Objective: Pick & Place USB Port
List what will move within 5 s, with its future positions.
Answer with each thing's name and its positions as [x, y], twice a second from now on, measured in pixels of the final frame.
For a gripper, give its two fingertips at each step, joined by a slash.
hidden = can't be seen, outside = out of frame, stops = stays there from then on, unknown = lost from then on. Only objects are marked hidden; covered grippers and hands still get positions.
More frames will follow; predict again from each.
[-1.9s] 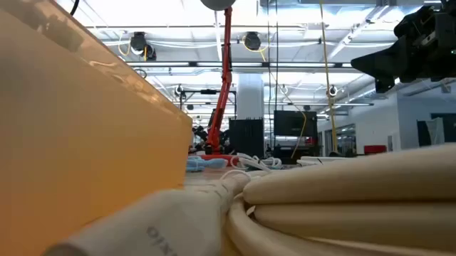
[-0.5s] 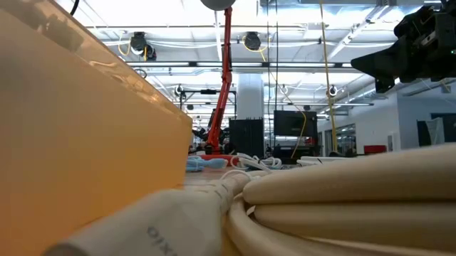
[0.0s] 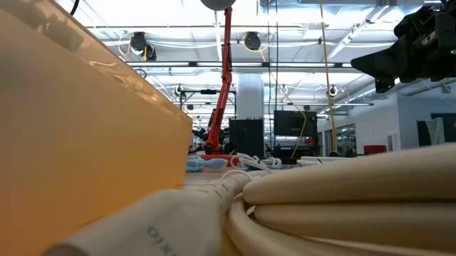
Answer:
left gripper: outside outside outside [113, 16]/[112, 14] outside [133, 10]/[133, 7] [145, 37]/[146, 34] [156, 65]/[159, 61] [158, 67]/[161, 63] [161, 61]/[164, 58] [161, 62]/[164, 58]
right gripper: [351, 61]/[352, 65] [351, 61]/[352, 65] [351, 61]/[352, 65] [351, 61]/[352, 65] [351, 61]/[352, 65] [351, 61]/[352, 65] [351, 61]/[352, 65] [349, 63]/[350, 67] [350, 57]/[350, 59] [363, 50]/[363, 53] outside

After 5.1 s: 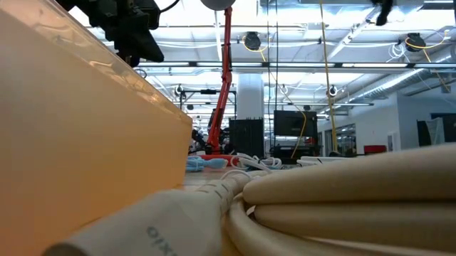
light blue USB cable: [197, 164] [197, 164] [197, 164] [197, 164] [197, 164] [196, 164] [192, 164] [193, 164] [186, 149] [173, 125] [161, 101]
left gripper: [161, 62]/[164, 58] [148, 74]/[156, 70] [135, 86]/[149, 82] [123, 98]/[141, 94] [145, 138]/[165, 133] [160, 157]/[181, 153] [162, 165]/[180, 162] [167, 165]/[180, 163] [162, 151]/[173, 148] [150, 127]/[161, 124] [138, 103]/[150, 100]
right gripper: outside outside outside [328, 101]/[340, 110] [308, 85]/[320, 98] [299, 76]/[310, 91] [298, 73]/[308, 89] stops

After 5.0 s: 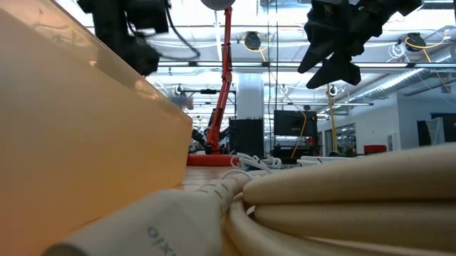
light blue USB cable: [161, 101] [64, 7] hidden hidden hidden hidden hidden hidden hidden hidden hidden
orange plastic bin: [80, 137] [80, 137] [80, 137] [80, 137] [80, 137] [80, 137] [80, 137] [87, 131] [96, 126] [99, 124] [100, 124]
left gripper: [138, 103]/[150, 100] [46, 11]/[59, 6] outside outside outside outside outside outside outside outside outside
right gripper: [299, 72]/[308, 87] [309, 76]/[314, 91] [318, 96]/[324, 112] [331, 101]/[333, 120] [329, 95]/[330, 115] [328, 92]/[328, 112] stops

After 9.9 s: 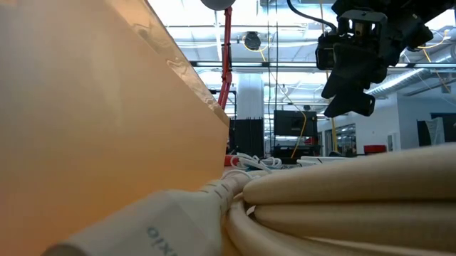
right gripper: [323, 97]/[325, 115] [320, 97]/[324, 116] [314, 100]/[322, 118] [311, 102]/[320, 118] [310, 102]/[320, 118] [309, 102]/[319, 118] [308, 102]/[319, 118] [307, 104]/[318, 119] [306, 106]/[316, 120] stops

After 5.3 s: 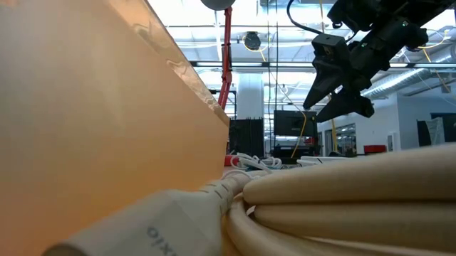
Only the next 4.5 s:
orange plastic bin: [100, 124] [100, 124] [100, 124] [100, 124] [104, 123] [109, 121] stops
right gripper: [305, 108]/[315, 121] [305, 108]/[315, 121] [305, 108]/[315, 121] [305, 108]/[315, 121] [305, 108]/[315, 121] [305, 109]/[315, 122] [304, 109]/[315, 122] [305, 114]/[316, 129] [303, 107]/[312, 125] [299, 87]/[304, 109]

